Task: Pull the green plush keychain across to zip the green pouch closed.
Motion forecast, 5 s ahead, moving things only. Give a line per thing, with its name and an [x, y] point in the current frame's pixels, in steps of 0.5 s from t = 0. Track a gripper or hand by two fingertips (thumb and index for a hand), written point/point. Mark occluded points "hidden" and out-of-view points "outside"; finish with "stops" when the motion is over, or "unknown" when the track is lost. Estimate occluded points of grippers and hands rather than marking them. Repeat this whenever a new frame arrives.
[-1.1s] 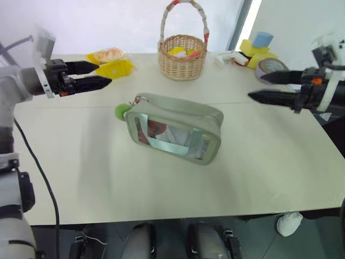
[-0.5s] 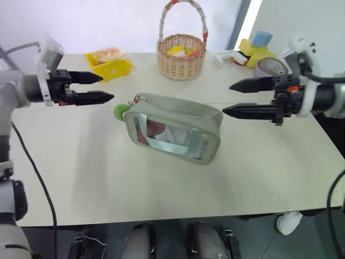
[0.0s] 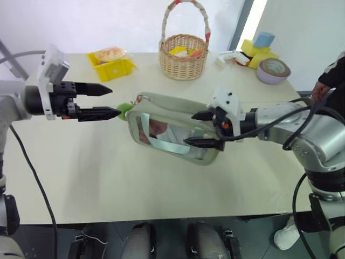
green zipper pouch: [174, 128] [170, 123] [166, 116] [162, 109] [164, 108] [164, 109] [163, 109] stops
green plush keychain: [123, 112] [121, 108] [118, 102] [114, 97] [120, 93] [119, 94] [118, 93] [122, 82] [126, 71] [157, 88] [156, 86]
left gripper: [113, 91]/[122, 112] [111, 89]/[121, 110] [110, 87]/[120, 109] [109, 85]/[120, 107] [100, 85]/[112, 103] [89, 89]/[103, 103] [98, 84]/[113, 94] [109, 74]/[117, 81] [120, 64]/[122, 67] [134, 80]/[142, 90] [114, 91]/[122, 106]
right gripper: [191, 118]/[183, 141] [187, 115]/[182, 127] [183, 110]/[179, 119] [179, 105]/[176, 111] [190, 95]/[189, 110] [194, 101]/[192, 114] [193, 106]/[190, 112] [192, 105]/[189, 111] stops
human hand: [320, 99]/[314, 101] [321, 102]/[316, 104] [325, 103]/[320, 105] [328, 104]/[324, 105] [331, 110]/[326, 111] outside [331, 112]/[326, 114] [336, 119]/[332, 120] [342, 125]/[339, 127] [326, 111]/[322, 112] [326, 113]/[321, 114]

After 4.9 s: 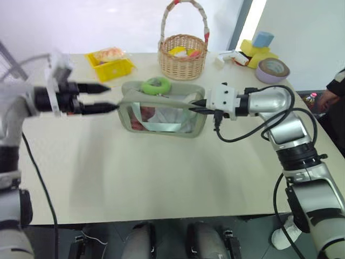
green zipper pouch: [162, 109] [160, 110] [162, 111] [163, 113] [163, 113] [163, 114] [159, 114] [155, 115] stops
green plush keychain: [156, 86] [154, 86] [155, 88] [155, 88] [159, 86] [161, 83] [155, 85] [150, 88] [149, 88] [205, 56] [207, 96]
left gripper: [111, 89]/[120, 106] [128, 101]/[129, 105] [128, 106]/[130, 109] [129, 108]/[131, 110] [129, 109]/[132, 111] [128, 109]/[130, 112] [125, 110]/[127, 112] [121, 110]/[123, 113] stops
right gripper: [191, 103]/[189, 109] [189, 104]/[187, 109] [197, 101]/[195, 120] [169, 79]/[162, 93] [165, 81]/[161, 87] [166, 81]/[164, 85] [163, 80]/[159, 88] [159, 79]/[154, 91] [158, 81]/[155, 86] [215, 50]/[213, 52] [212, 91]/[211, 94]
human hand: [323, 110]/[318, 111] [339, 125]/[334, 127] [332, 110]/[327, 112] [328, 113]/[323, 114] [334, 118]/[329, 120] [335, 119]/[330, 121] [334, 119]/[330, 121] [334, 120]/[329, 122] [325, 111]/[319, 112] outside outside

